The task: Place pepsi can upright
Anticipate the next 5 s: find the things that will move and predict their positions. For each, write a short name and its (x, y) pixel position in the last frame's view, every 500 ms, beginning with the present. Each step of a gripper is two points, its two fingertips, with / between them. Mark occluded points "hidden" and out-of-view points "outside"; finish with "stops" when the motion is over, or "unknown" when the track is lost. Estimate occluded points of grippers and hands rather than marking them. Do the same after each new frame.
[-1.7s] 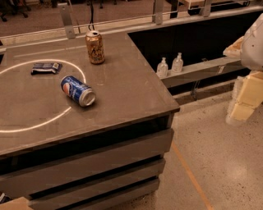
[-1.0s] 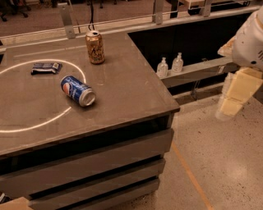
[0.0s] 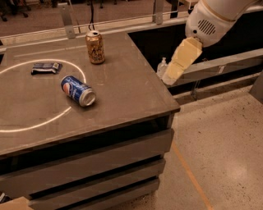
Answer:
robot gripper: (168, 82)/(191, 41) (161, 80)/(186, 39) (155, 78)/(181, 38) (131, 70)/(163, 38) (110, 64)/(149, 40) (88, 67)/(133, 41) (70, 71)/(117, 43) (57, 77)/(103, 47) (55, 86)/(100, 57) (55, 93)/(99, 65) (50, 98)/(94, 69)

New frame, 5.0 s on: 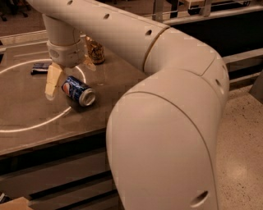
blue Pepsi can: (78, 91) (78, 91) (78, 88) (77, 84) (76, 73) (73, 74) (75, 71) (79, 66) (82, 65) (85, 64) (86, 68)
robot gripper: (50, 98)/(94, 69) (51, 102)/(91, 75) (55, 98)/(87, 76) (61, 92)/(83, 74) (61, 80)/(81, 62) (56, 78)/(73, 62) (57, 72)/(72, 57) (62, 66)/(74, 52) (67, 65)/(77, 51) (71, 64)/(80, 50) (73, 67)/(82, 54)

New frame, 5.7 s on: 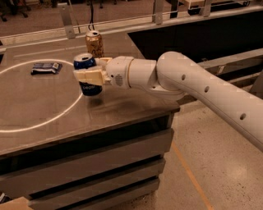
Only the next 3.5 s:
blue Pepsi can: (88, 75) (88, 77) (88, 80) (88, 83) stops
robot gripper: (75, 74)/(84, 61) (74, 78)/(84, 63) (75, 80)/(84, 66) (75, 82)/(85, 68) (75, 83)/(85, 69) (73, 94)/(98, 71) (79, 102)/(110, 70) (85, 107)/(118, 69)

